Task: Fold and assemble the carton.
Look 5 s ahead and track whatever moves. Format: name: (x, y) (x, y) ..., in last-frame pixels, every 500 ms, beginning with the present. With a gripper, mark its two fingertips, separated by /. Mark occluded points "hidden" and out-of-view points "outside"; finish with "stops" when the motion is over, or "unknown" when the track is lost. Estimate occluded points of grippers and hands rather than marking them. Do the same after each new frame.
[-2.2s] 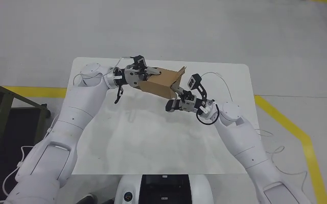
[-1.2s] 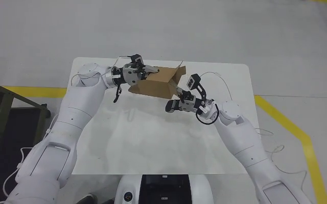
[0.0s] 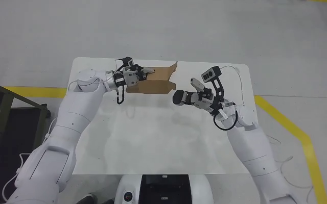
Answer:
brown cardboard carton: (152, 80) (152, 85) (152, 89) (154, 93) (151, 94) (150, 97) (150, 94) stops
robot's left gripper: (155, 71)/(155, 71) (154, 77)/(154, 76) (157, 79)/(157, 79) (161, 84)/(161, 83) (154, 82)/(154, 81) (154, 88)/(154, 87) (155, 84)/(155, 84) (156, 82)/(156, 82) (157, 82)/(157, 82) (157, 83)/(157, 83) (155, 83)/(155, 83)
robot's right gripper: (193, 80)/(172, 95) (190, 78)/(171, 93) (191, 77)/(171, 93) (188, 80)/(167, 97) (208, 68)/(186, 84) (204, 65)/(183, 82) (201, 70)/(176, 89) (195, 71)/(171, 90) (191, 71)/(169, 90) (190, 71)/(168, 91) (203, 67)/(179, 86)

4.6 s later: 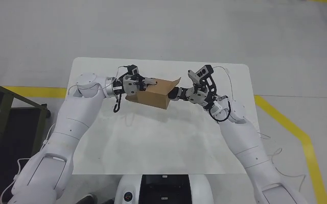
brown cardboard carton: (151, 93) (149, 93) (151, 99) (147, 94) (147, 92) (146, 90) (145, 90) (144, 93) stops
robot's left gripper: (158, 83)/(158, 83) (154, 84)/(154, 83) (157, 91)/(157, 91) (153, 84)/(153, 84) (152, 83)/(152, 83) (152, 80)/(152, 79) (151, 80)/(151, 80) (150, 83)/(150, 82) stops
robot's right gripper: (191, 71)/(168, 91) (208, 65)/(182, 83) (203, 64)/(180, 83) (198, 68)/(177, 87) (191, 73)/(172, 91) (184, 75)/(167, 94) (182, 74)/(165, 93) (180, 76)/(164, 95) (179, 75)/(162, 94) (176, 76)/(158, 96) (174, 75)/(157, 95)

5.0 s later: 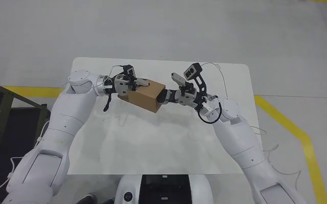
brown cardboard carton: (144, 95) (143, 94) (140, 95) (138, 98) (140, 102) (141, 104) (141, 105) (139, 104) (141, 99) (146, 96) (148, 103)
robot's left gripper: (150, 85)/(150, 85) (149, 83)/(149, 83) (146, 85)/(146, 84) (145, 88)/(145, 88) (148, 94)/(148, 93) (148, 94)/(148, 93) (149, 94)/(149, 94) (149, 97)/(149, 97) (145, 90)/(145, 89) (157, 92)/(157, 92) (154, 102)/(154, 102)
robot's right gripper: (174, 75)/(157, 95) (178, 73)/(159, 92) (178, 80)/(165, 97) (181, 98)/(176, 97) (180, 102)/(177, 97) stops

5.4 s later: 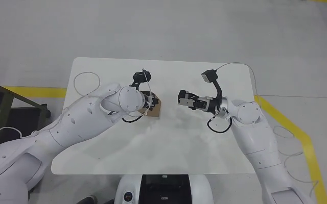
brown cardboard carton: (150, 104) (152, 104) (153, 104) (154, 104) (154, 104) (154, 104) (154, 104) (154, 104) (154, 104) (149, 109) (144, 115)
robot's left gripper: (156, 102)/(157, 102) (156, 100)/(169, 100) (152, 97)/(174, 92) (139, 82)/(146, 71) (116, 74)/(123, 67) stops
robot's right gripper: (180, 102)/(177, 97) (180, 102)/(177, 97) (180, 102)/(177, 97) (180, 102)/(177, 97) (176, 104)/(176, 97) (168, 106)/(174, 86) (168, 111)/(173, 87) (160, 105)/(167, 83) (155, 112)/(161, 93) (155, 121)/(160, 103) (154, 143)/(154, 121)

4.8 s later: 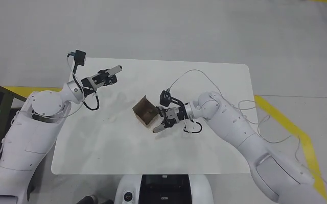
brown cardboard carton: (146, 112) (142, 120) (142, 120) (142, 120) (143, 109) (146, 91) (152, 87) (159, 82) (167, 76) (171, 73) (169, 75)
robot's left gripper: (114, 75)/(121, 67) (114, 75)/(121, 67) (114, 75)/(121, 67) (114, 75)/(121, 67) (114, 75)/(121, 67) (114, 75)/(121, 67) (114, 76)/(122, 68) (116, 80)/(126, 75) (116, 68)/(126, 72) (128, 69)/(143, 95) (128, 69)/(143, 96)
robot's right gripper: (154, 132)/(156, 113) (159, 144)/(159, 120) (160, 128)/(161, 101) (148, 118)/(150, 93) (141, 108)/(142, 101) (151, 82)/(151, 81) (168, 79)/(168, 79) (168, 78)/(168, 78) (181, 72)/(181, 72) (185, 73)/(185, 73) (185, 74)/(185, 74)

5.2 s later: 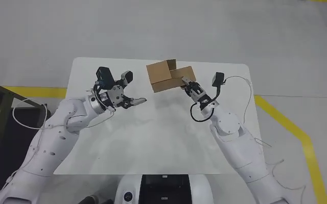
brown cardboard carton: (169, 76) (164, 82) (161, 87) (160, 90) (160, 91) (161, 90) stops
robot's left gripper: (132, 73)/(146, 102) (137, 75)/(150, 105) (141, 78)/(152, 109) (143, 80)/(152, 111) (143, 81)/(152, 112) (146, 84)/(154, 111) (144, 81)/(153, 111) (145, 83)/(153, 112) (148, 85)/(154, 109) (145, 83)/(154, 111) (149, 86)/(155, 108)
robot's right gripper: (182, 77)/(182, 77) (176, 86)/(176, 86) (175, 89)/(174, 89) (174, 90)/(174, 91) (174, 89)/(174, 92) (173, 90)/(173, 91) (174, 89)/(174, 90) (174, 89)/(174, 90) stops

